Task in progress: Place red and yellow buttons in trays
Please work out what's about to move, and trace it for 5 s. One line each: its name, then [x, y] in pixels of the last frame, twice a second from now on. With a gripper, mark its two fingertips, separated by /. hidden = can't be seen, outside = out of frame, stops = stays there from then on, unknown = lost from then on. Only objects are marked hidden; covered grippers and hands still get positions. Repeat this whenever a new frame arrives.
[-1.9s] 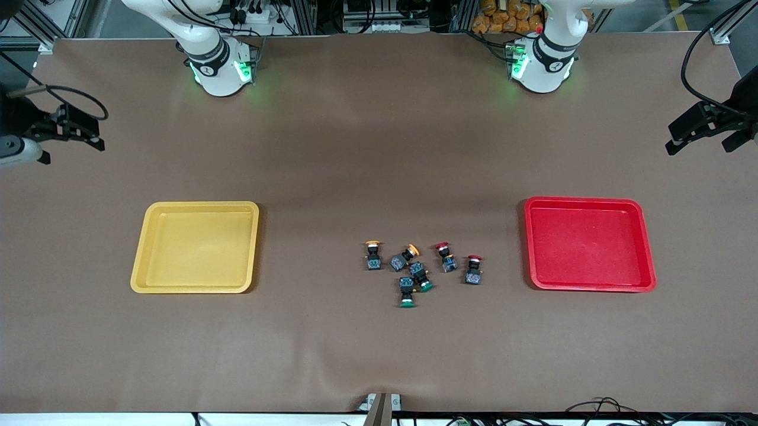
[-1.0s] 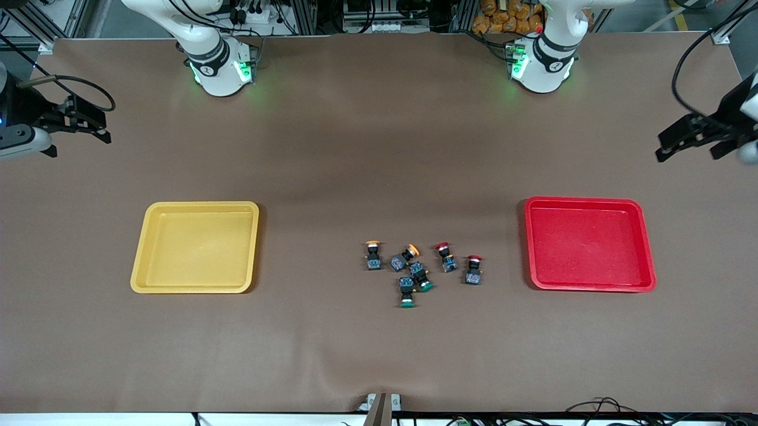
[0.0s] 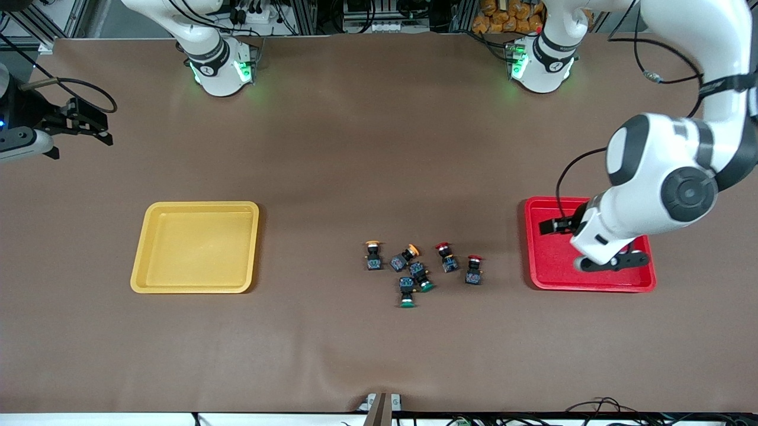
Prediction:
red push button: [474, 270] [474, 270] [474, 270] hidden hidden [469, 272] [508, 271] [554, 266] [592, 258] [604, 254] [605, 257]
robot's left gripper: [545, 232]/[583, 227] [509, 265]/[543, 258] [476, 272]/[507, 267] [464, 273]/[494, 268] [456, 275]/[486, 272] [465, 279]/[480, 276] [502, 281]/[519, 277] [550, 273]/[566, 271] [584, 265]/[601, 265] [596, 260]/[612, 260] [594, 262]/[624, 264]
robot's right gripper: [62, 154]/[111, 142] [62, 155]/[111, 142] [62, 155]/[110, 142] [63, 156]/[111, 143] [64, 157]/[112, 144] [62, 159]/[110, 147] [69, 172]/[115, 161] [92, 200]/[132, 191] [99, 213]/[138, 205] [123, 218]/[159, 215] [162, 221]/[199, 226]

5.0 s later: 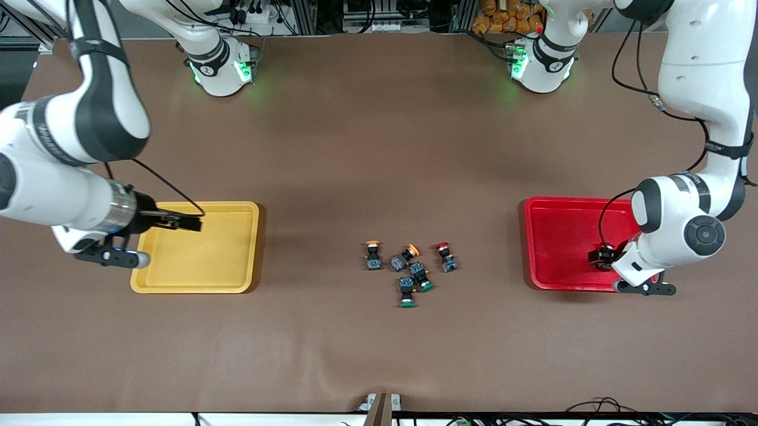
yellow push button: [373, 256] [373, 256] [373, 256] [373, 256] [373, 256] [370, 256] [359, 257] [348, 259] [307, 262] [236, 263] [182, 259]
robot's left gripper: [594, 262]/[624, 264] [568, 263]/[601, 263] [534, 264]/[567, 259] [493, 266]/[523, 256] [467, 271]/[496, 261] [460, 268]/[489, 259] [457, 267]/[485, 257] [448, 264]/[476, 255] [440, 263]/[467, 254] [440, 264]/[466, 255] [451, 267]/[461, 263]
robot's right gripper: [164, 221]/[200, 226] [217, 225]/[249, 240] [256, 228]/[282, 248] [319, 231]/[344, 250] [356, 228]/[384, 243] [362, 241]/[391, 251] [362, 247]/[383, 254] [354, 256]/[364, 260] [306, 257]/[318, 261] [229, 253]/[242, 255] [176, 249]/[189, 250]

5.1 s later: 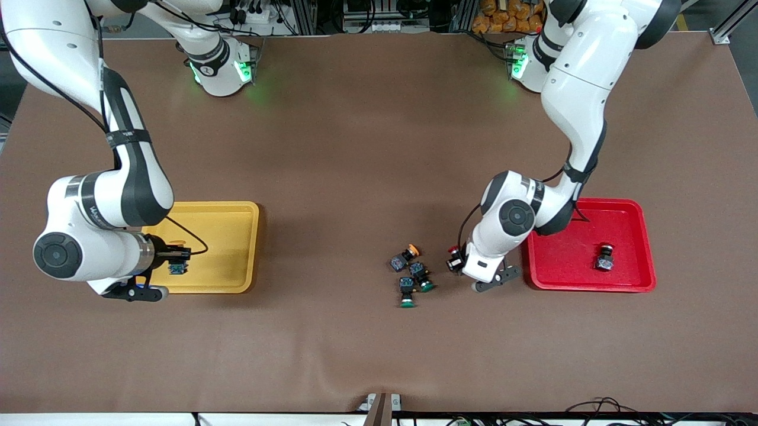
red push button: [456, 260] [496, 256] [541, 253] [567, 248] [577, 248] stops
robot's left gripper: [455, 269]/[465, 265] [493, 266]/[503, 262] [534, 259]/[545, 258] [567, 254]/[578, 254] [572, 254]/[583, 254] [569, 257]/[585, 258] [570, 267]/[603, 268] [593, 265]/[632, 264] [612, 246]/[654, 244] [637, 216]/[683, 211] [652, 185]/[700, 178]
robot's right gripper: [174, 250]/[186, 251] [172, 248]/[183, 249] [170, 244]/[188, 245] [170, 242]/[200, 243] [194, 245]/[224, 250] [235, 246]/[265, 256] [284, 245]/[313, 260] [345, 240]/[370, 259] [377, 238]/[399, 260] [386, 242]/[407, 262] [386, 244]/[406, 263]

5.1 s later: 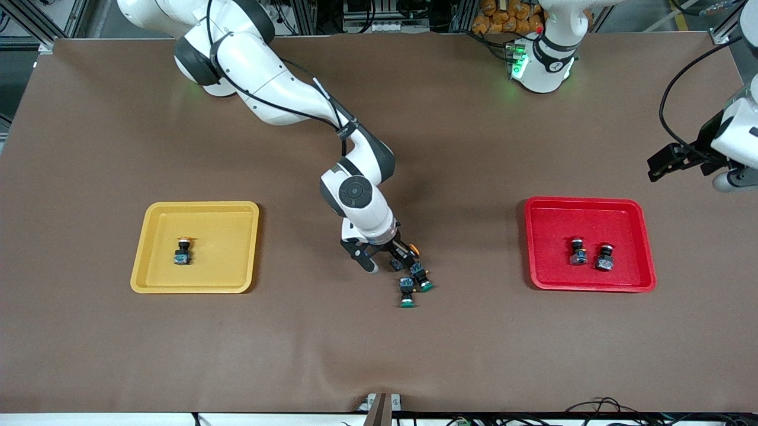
yellow push button: [405, 257] [402, 253] [402, 254] [402, 254] [397, 252] [378, 260] [340, 264] [297, 264] [253, 253] [220, 245] [207, 243]
robot's left gripper: [653, 179]/[701, 172] [672, 148]/[723, 141] [688, 134]/[740, 127] [692, 140]/[744, 134] [692, 150]/[745, 145] [692, 150]/[745, 145] [692, 150]/[745, 145] stops
robot's right gripper: [388, 246]/[406, 263] [395, 252]/[404, 261] [394, 252]/[406, 262] [393, 252]/[408, 265] [396, 258]/[401, 263] [382, 264]/[382, 264] [347, 271]/[347, 271] [304, 272]/[304, 272] [261, 254]/[261, 254] [233, 244]/[233, 244] [214, 244]/[220, 246]

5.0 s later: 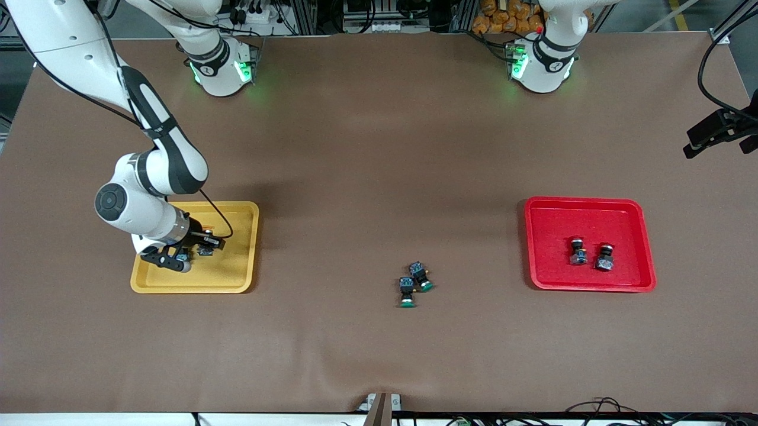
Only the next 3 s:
yellow push button: [206, 243] [215, 259] stops
robot's right gripper: [214, 244]/[220, 246] [201, 255]/[228, 262] [150, 253]/[185, 260] [133, 238]/[173, 243] [82, 195]/[132, 194] [84, 173]/[135, 168] [81, 165]/[131, 156]

